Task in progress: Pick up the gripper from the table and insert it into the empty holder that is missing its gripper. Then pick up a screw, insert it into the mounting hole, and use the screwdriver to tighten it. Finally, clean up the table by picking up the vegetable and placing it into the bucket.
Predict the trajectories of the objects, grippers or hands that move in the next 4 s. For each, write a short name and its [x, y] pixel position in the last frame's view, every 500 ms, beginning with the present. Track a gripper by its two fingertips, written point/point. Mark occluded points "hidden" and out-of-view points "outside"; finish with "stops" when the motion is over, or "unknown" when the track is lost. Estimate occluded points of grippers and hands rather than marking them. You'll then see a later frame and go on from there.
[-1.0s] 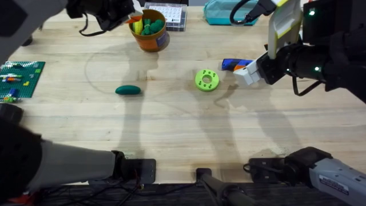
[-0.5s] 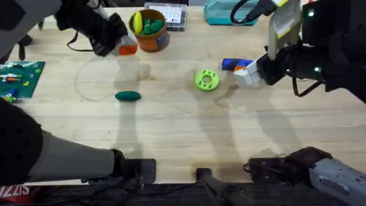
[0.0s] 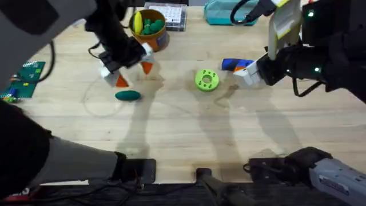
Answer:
dark green toy cucumber: [128, 96] [128, 96] [128, 96] [129, 96] [124, 46] [133, 35] [142, 24] [149, 15] [150, 18]
left gripper: [128, 86]/[147, 74] [127, 102]/[144, 81] [123, 108]/[132, 89] [126, 101]/[131, 92] [120, 51]/[126, 41] [129, 39]/[135, 30] [138, 28]/[144, 19] [144, 19]/[152, 10] [137, 22]/[155, 11]

